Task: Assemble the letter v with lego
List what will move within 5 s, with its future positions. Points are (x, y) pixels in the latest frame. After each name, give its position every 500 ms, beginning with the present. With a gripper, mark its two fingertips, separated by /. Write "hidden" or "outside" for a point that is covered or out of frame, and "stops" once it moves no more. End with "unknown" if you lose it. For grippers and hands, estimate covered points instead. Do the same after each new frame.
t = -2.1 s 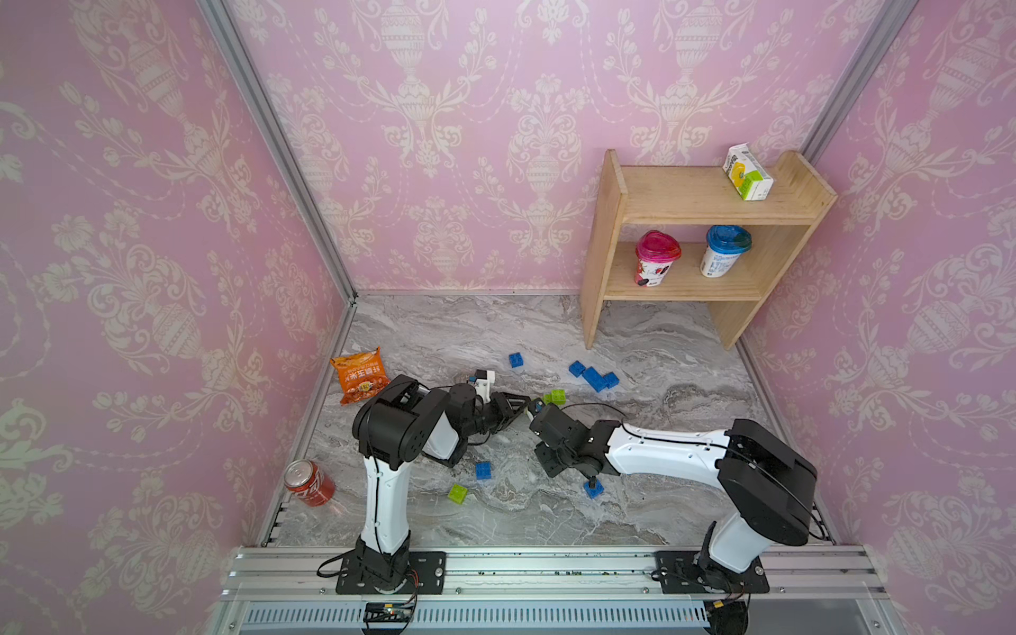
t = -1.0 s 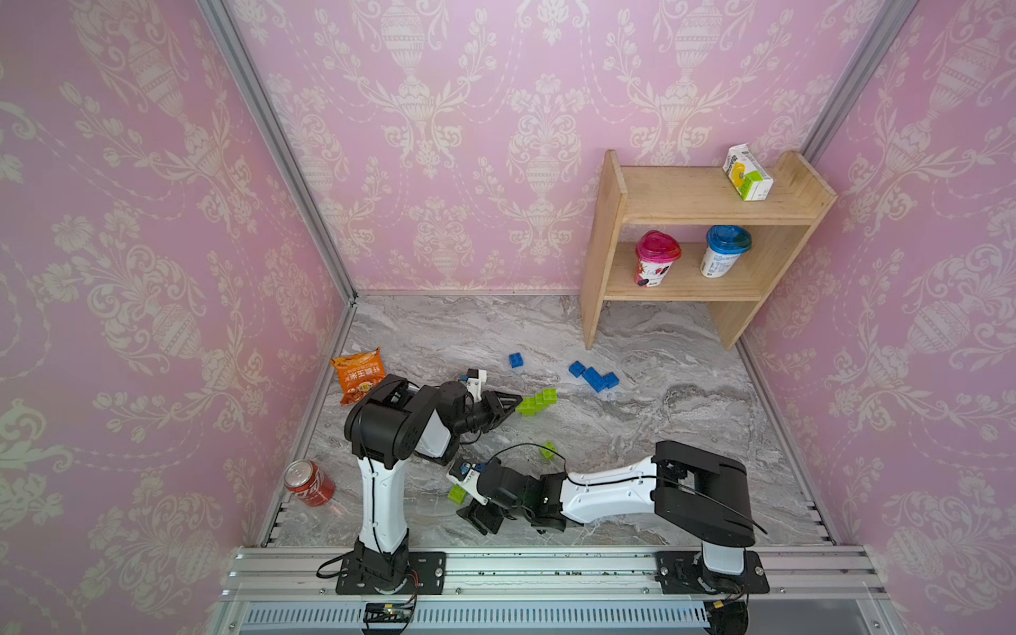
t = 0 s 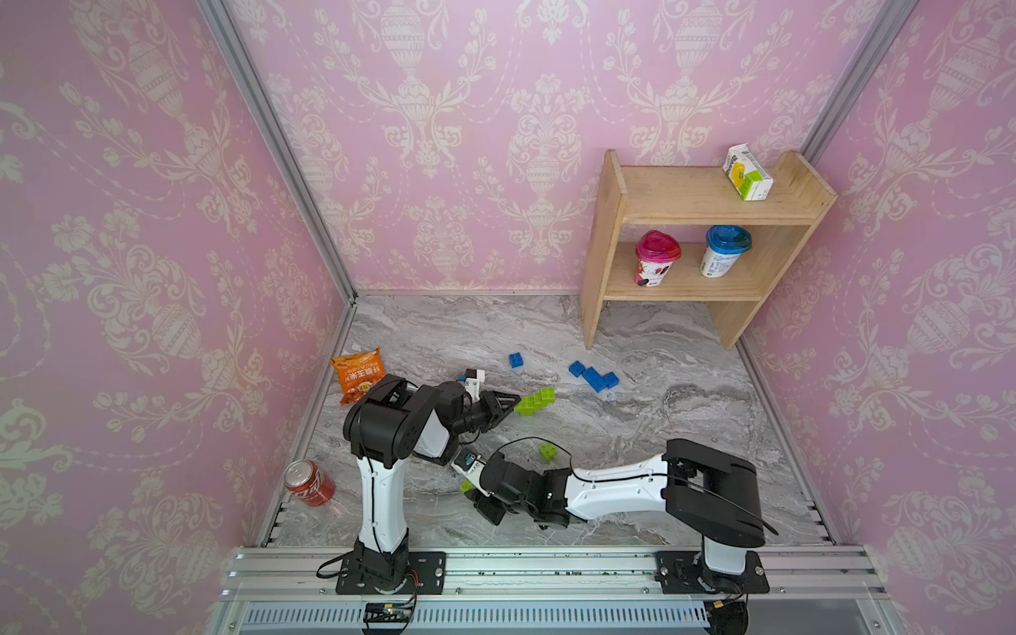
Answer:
small green lego brick: (468, 486) (584, 430) hidden hidden hidden hidden hidden hidden hidden hidden hidden
robot's right gripper: (466, 494)/(475, 480) (576, 434)/(588, 428) (583, 456)/(604, 447) (590, 450)/(612, 443) (588, 453)/(606, 447) (587, 452)/(606, 446) (587, 448)/(602, 444) (578, 449)/(589, 444) (539, 454)/(549, 447) (535, 452)/(545, 445) (529, 449)/(541, 444)

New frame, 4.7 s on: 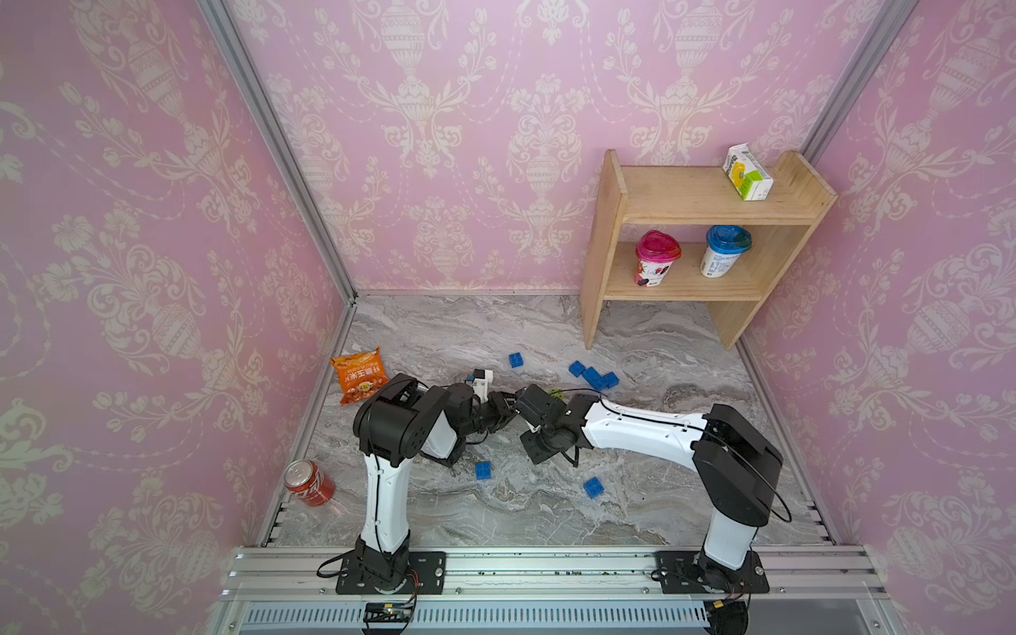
robot's right gripper: (530, 449)/(541, 443) (535, 450)/(547, 446) (538, 447)/(550, 442) (536, 451)/(547, 445) (535, 452)/(546, 445) (533, 455)/(543, 448) (532, 454)/(543, 447) (529, 439)/(542, 437) (524, 438)/(544, 435) (546, 393)/(581, 395) (546, 389)/(569, 395)

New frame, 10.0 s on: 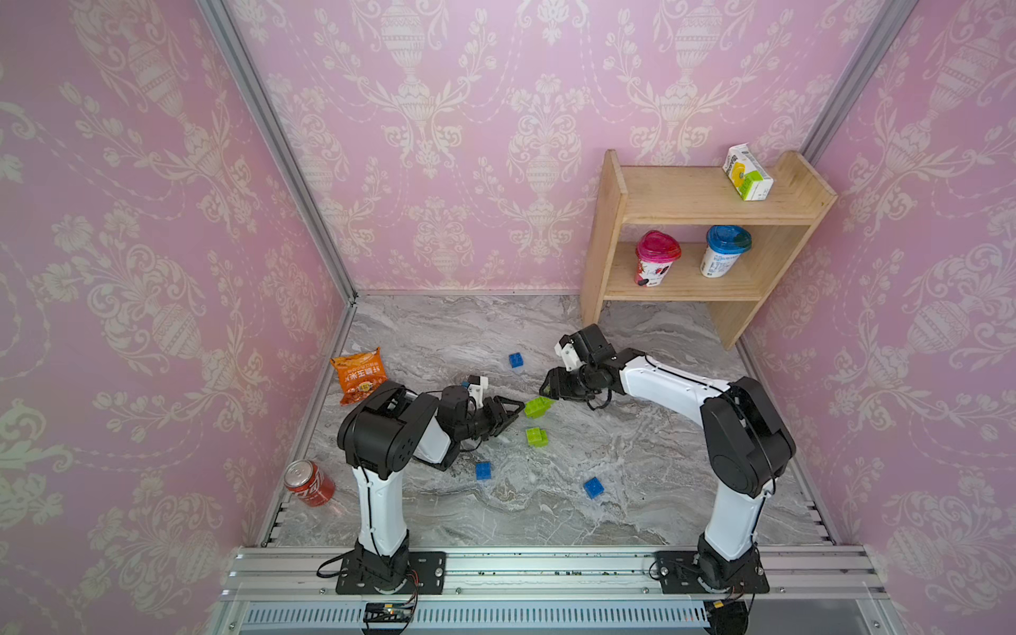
robot's left gripper: (517, 414)/(523, 405) (517, 415)/(523, 406) (518, 415)/(523, 407) (519, 413)/(524, 406) (519, 412)/(525, 405) (520, 412)/(525, 405) (521, 411)/(526, 403) (519, 409)/(526, 400) (514, 407)/(523, 401) (522, 425)/(540, 427) (523, 427)/(541, 430)

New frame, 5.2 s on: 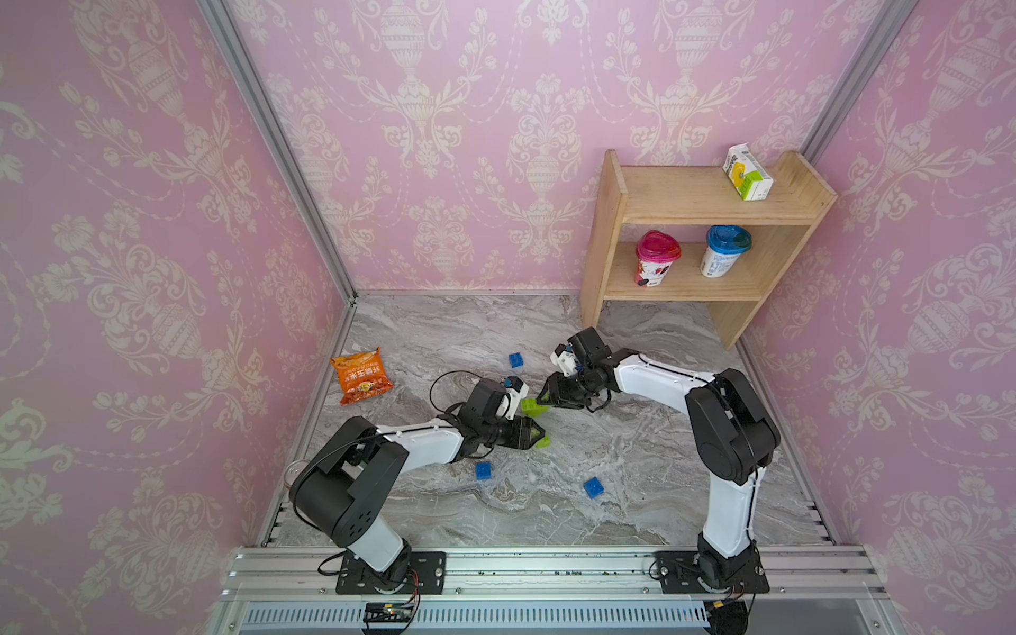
robot's left gripper: (528, 432)/(544, 434) (521, 440)/(544, 450) (532, 435)/(553, 448) (535, 434)/(552, 445) (537, 434)/(550, 443) (526, 429)/(537, 436) (515, 404)/(525, 412) stops

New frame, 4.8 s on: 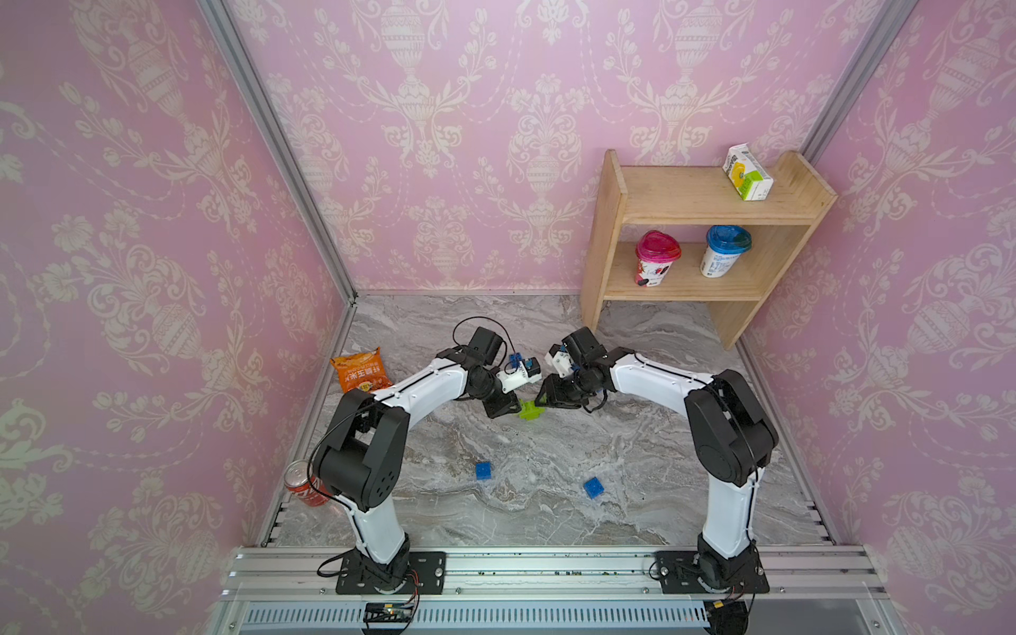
robot's left gripper: (514, 399)/(518, 410) (514, 400)/(519, 411) (514, 400)/(519, 412) (513, 401)/(518, 413) (512, 403)/(516, 414) (512, 403)/(516, 414) (511, 404)/(517, 415) (509, 405)/(516, 419) (509, 394)/(520, 417) (509, 384)/(523, 408) (473, 363)/(501, 373)
robot's right gripper: (535, 404)/(548, 405) (535, 404)/(548, 405) (535, 404)/(548, 405) (535, 404)/(547, 405) (535, 404)/(547, 405) (535, 404)/(547, 405) (534, 403)/(547, 404) (534, 403)/(547, 404) (532, 403)/(549, 404) (537, 405)/(564, 404) (543, 356)/(549, 353)

